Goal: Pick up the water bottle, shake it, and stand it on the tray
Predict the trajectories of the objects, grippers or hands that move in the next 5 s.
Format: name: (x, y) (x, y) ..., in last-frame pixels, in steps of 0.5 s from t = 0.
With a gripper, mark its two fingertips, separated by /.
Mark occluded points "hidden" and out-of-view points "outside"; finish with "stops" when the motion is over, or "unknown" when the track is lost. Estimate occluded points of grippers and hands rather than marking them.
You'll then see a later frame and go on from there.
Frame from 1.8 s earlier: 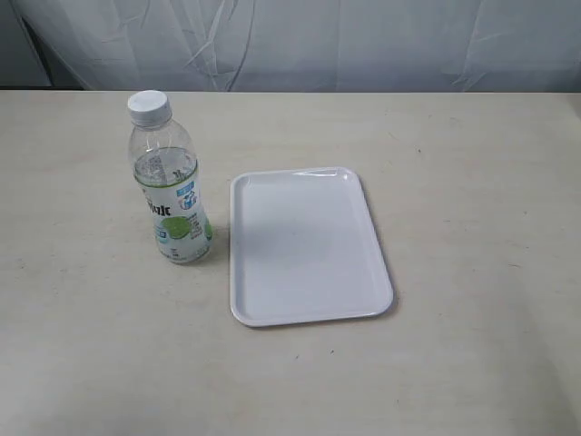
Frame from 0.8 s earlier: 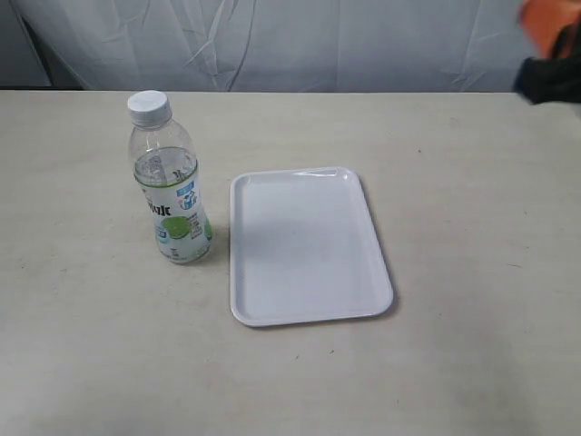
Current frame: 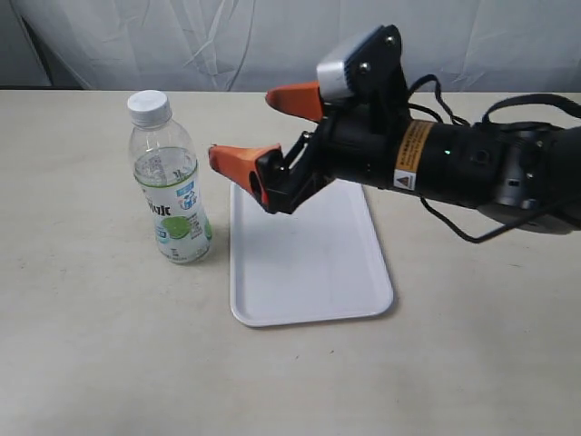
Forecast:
clear water bottle with white cap: (170, 182) (170, 182) (170, 182) (170, 182) (173, 173) (200, 104) (226, 35) (262, 16) (262, 73) (248, 107) (220, 115)
robot's right gripper: (210, 156)/(270, 97) (141, 155)/(201, 96) (135, 174)/(190, 121) (125, 206)/(180, 155) (121, 209)/(176, 158) (137, 191)/(177, 161) (145, 73)/(202, 44) outside (203, 86)/(263, 62) (340, 100)/(398, 92) (349, 121)/(405, 103)

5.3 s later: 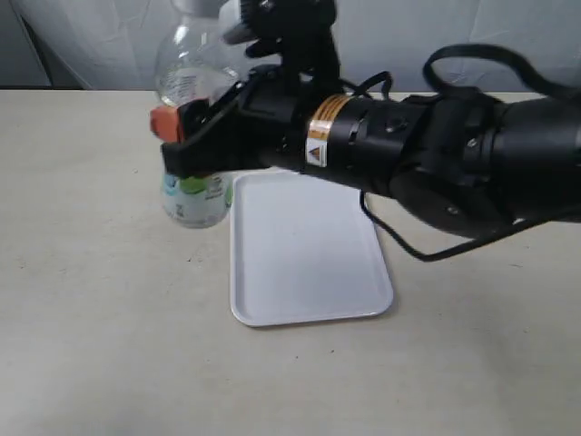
clear water bottle with white cap: (197, 111) (322, 124) (246, 101) (290, 152) (298, 175) (298, 181) stops
robot's right gripper: (167, 110)/(230, 89) (297, 127)/(350, 113) (210, 110)/(267, 87) (258, 162)/(310, 141) (268, 184)/(318, 168) (264, 184)/(326, 165) (256, 144)/(336, 121) (338, 7)/(342, 6) outside (544, 49)/(544, 49) outside

